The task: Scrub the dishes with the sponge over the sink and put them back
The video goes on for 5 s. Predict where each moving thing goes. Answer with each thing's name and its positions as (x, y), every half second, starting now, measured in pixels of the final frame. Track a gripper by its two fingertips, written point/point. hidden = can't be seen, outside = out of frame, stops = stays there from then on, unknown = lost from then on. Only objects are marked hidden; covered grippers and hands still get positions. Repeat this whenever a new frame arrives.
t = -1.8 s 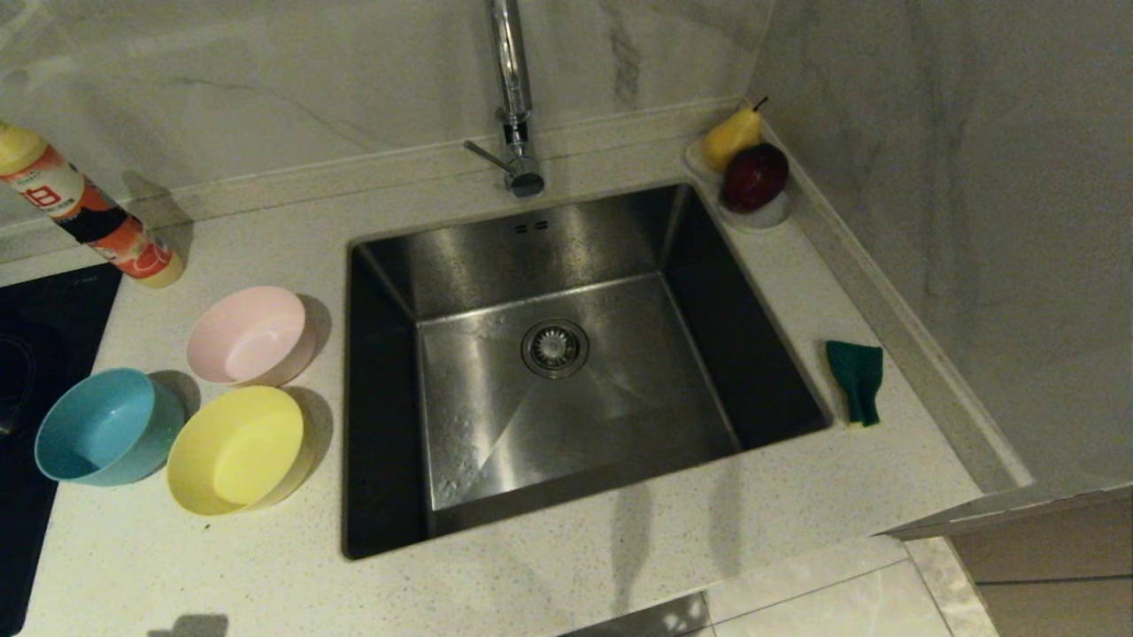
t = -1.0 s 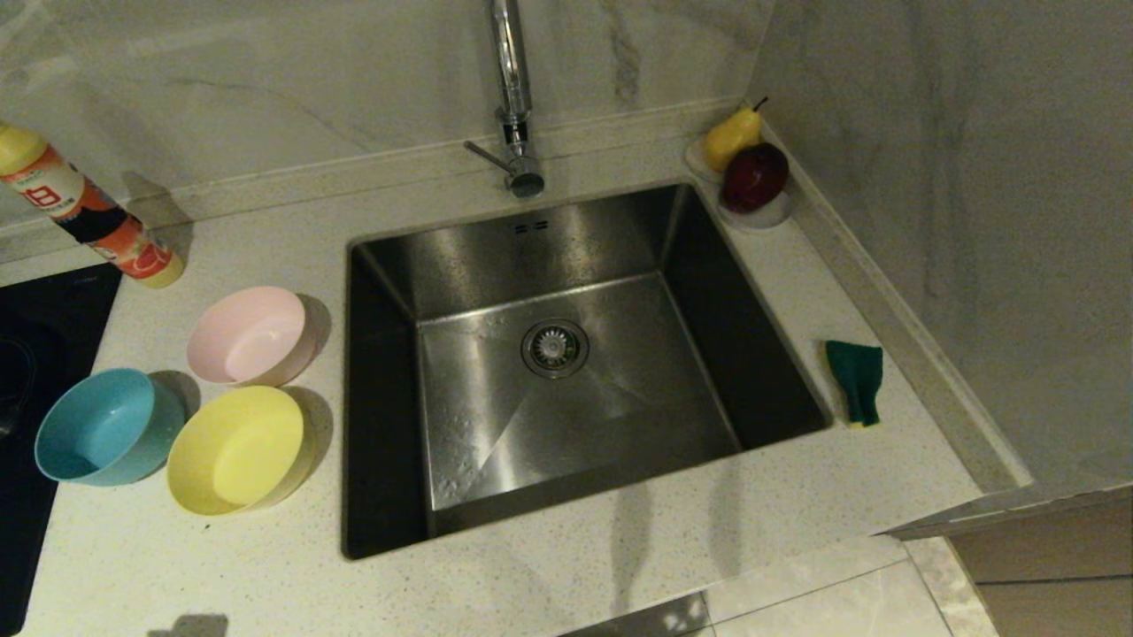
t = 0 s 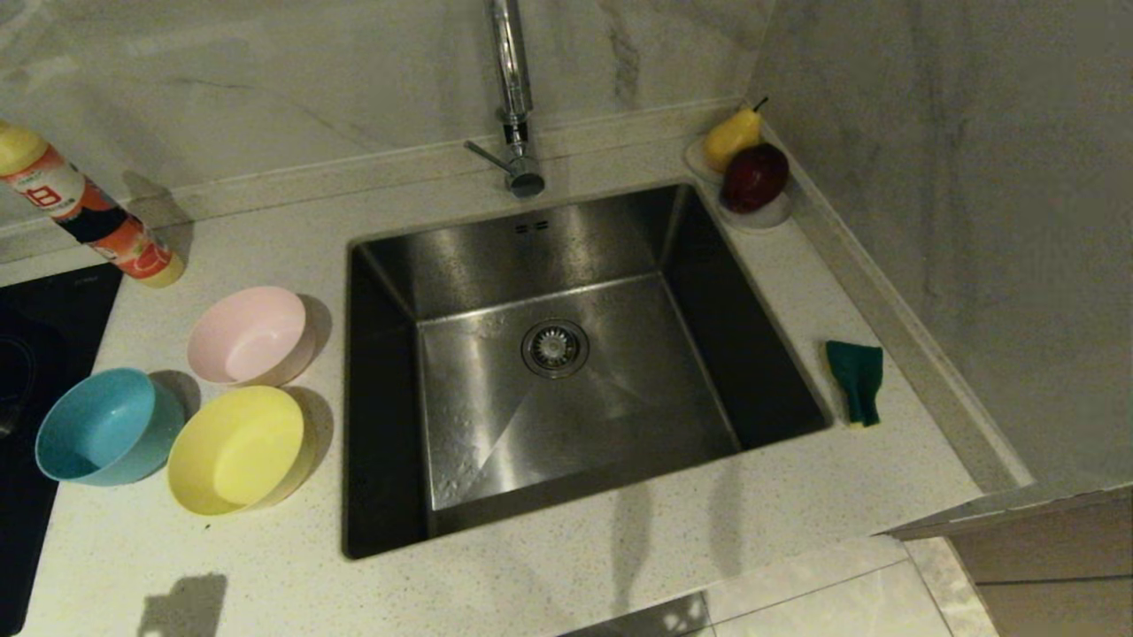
robot's left gripper: outside outside outside (76, 252)/(78, 251) (182, 209)/(184, 208) (71, 200)/(107, 187) (34, 215)/(114, 179) (37, 262)/(132, 224) (27, 275)/(127, 240) (32, 279)/(130, 244) (52, 272)/(142, 238)

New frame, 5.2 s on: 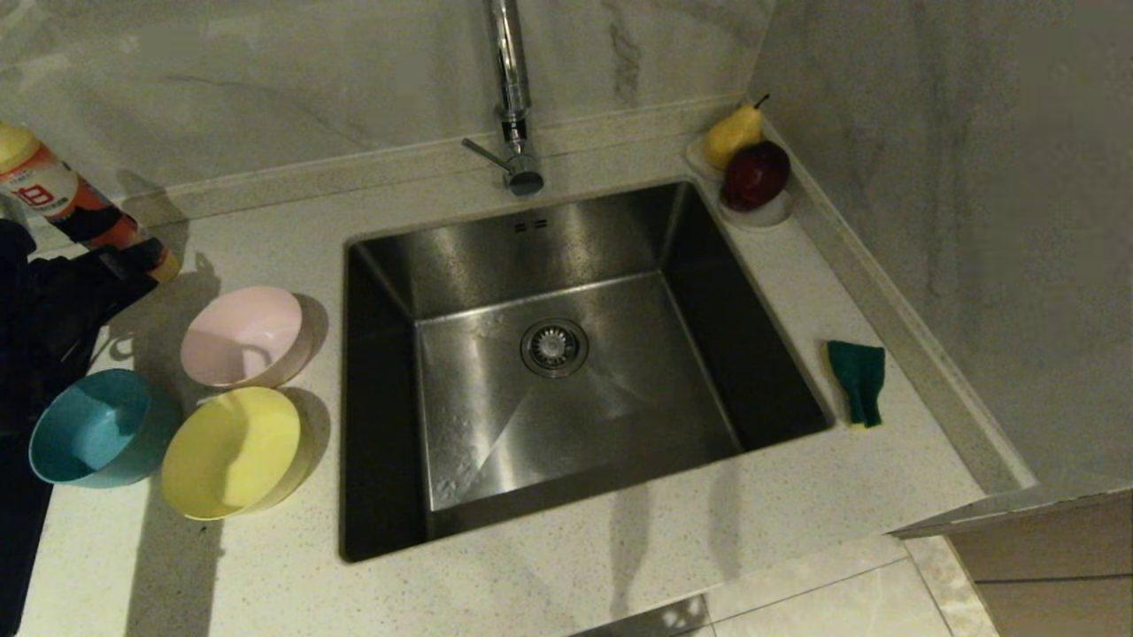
yellow and orange dish soap bottle: (73, 198) (67, 198) (55, 205) (40, 220) (36, 225) (35, 228) (37, 226) (41, 217) (38, 205) (22, 190) (8, 171)
robot's left gripper: (55, 269)/(143, 235) (81, 246)/(125, 229) (80, 258)/(121, 241) (67, 273)/(110, 255) (56, 273)/(119, 247) (45, 255)/(125, 223) (50, 251)/(133, 219) (63, 254)/(134, 226) (80, 248)/(121, 231) (33, 209)/(77, 190) outside

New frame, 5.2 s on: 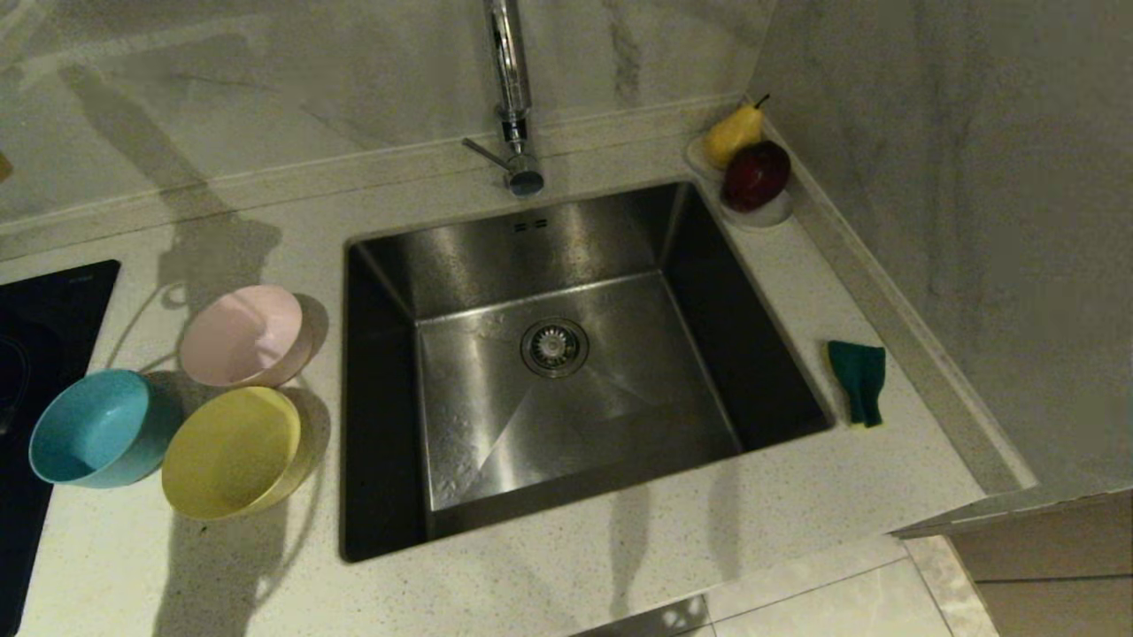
yellow and orange dish soap bottle: (2, 163) (5, 113) (31, 77) (112, 45) (323, 35) (587, 81) (756, 178) (781, 276) (778, 336) (770, 344) (762, 353)
robot's left gripper: outside outside/(35, 73) (53, 106)/(117, 115) (192, 96)/(258, 151) (362, 104)/(417, 175) (514, 179)/(556, 248) (604, 261)/(637, 325) (641, 313)/(666, 369) (668, 322)/(683, 375) (694, 312)/(698, 364) (682, 308)/(677, 357)

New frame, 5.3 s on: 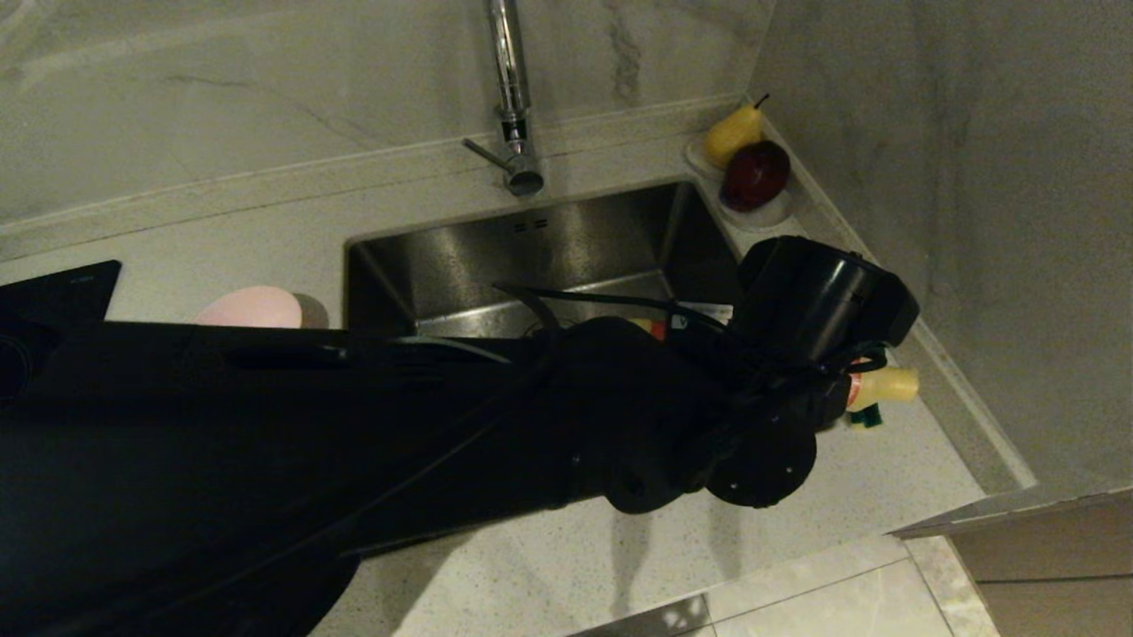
yellow and orange dish soap bottle: (758, 357) (776, 362) (779, 372) (781, 381) (779, 382) (779, 376) (780, 369) (784, 360) (790, 349) (810, 324) (830, 299)
robot's left gripper: (680, 311)/(672, 359) (695, 304)/(684, 350) (694, 311)/(685, 356) (695, 326)/(685, 370) (691, 330)/(680, 373) (686, 327)/(677, 369) (688, 320)/(681, 363) (692, 315)/(688, 357) (702, 318)/(699, 359) (709, 318)/(706, 359) (743, 280)/(748, 322)

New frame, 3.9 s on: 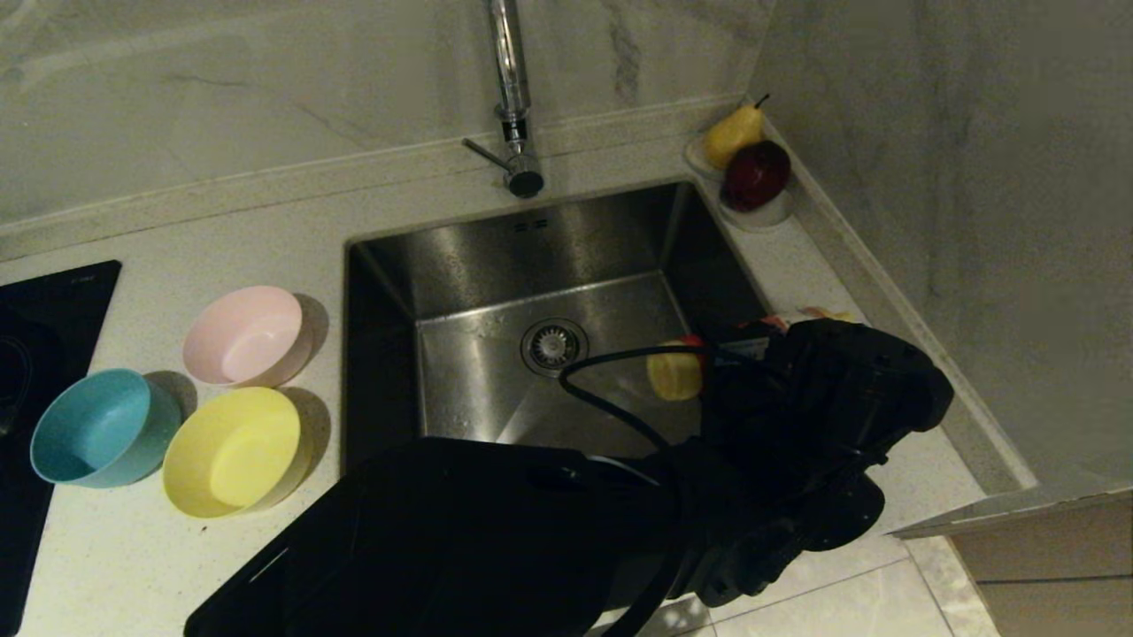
yellow and orange dish soap bottle: (788, 352) (808, 327) (828, 302) (844, 229) hidden hidden hidden hidden hidden hidden hidden
robot's left gripper: (700, 316)/(696, 358) (709, 319)/(705, 360) (732, 287)/(736, 328) (756, 237)/(775, 280) (732, 105)/(774, 152) outside/(776, 3) outside outside stops

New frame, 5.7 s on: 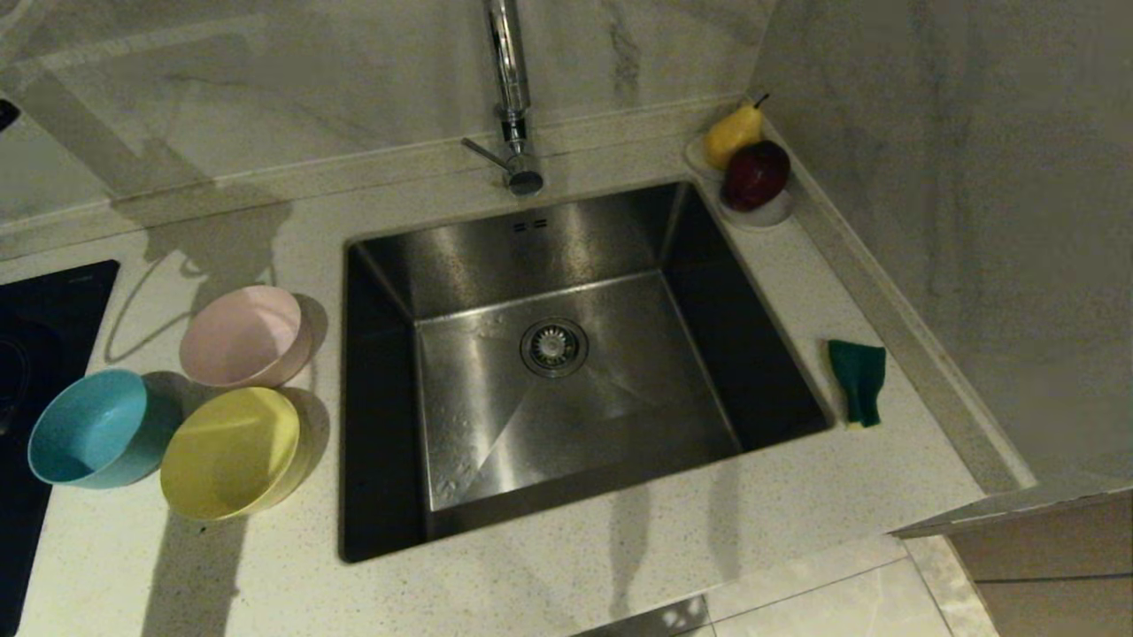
yellow and orange dish soap bottle: hidden (6, 45) (39, 62) (65, 85) (80, 104) (86, 121) (81, 142) (83, 159) (91, 172) (86, 183) (73, 191)
robot's left gripper: outside outside/(37, 86) (45, 110)/(98, 95) (68, 128)/(120, 115) (81, 148)/(132, 136) (75, 163)/(124, 150) (55, 188)/(101, 170) (69, 202)/(113, 184) (75, 215)/(118, 197) (75, 226)/(115, 204) (63, 228)/(101, 204)

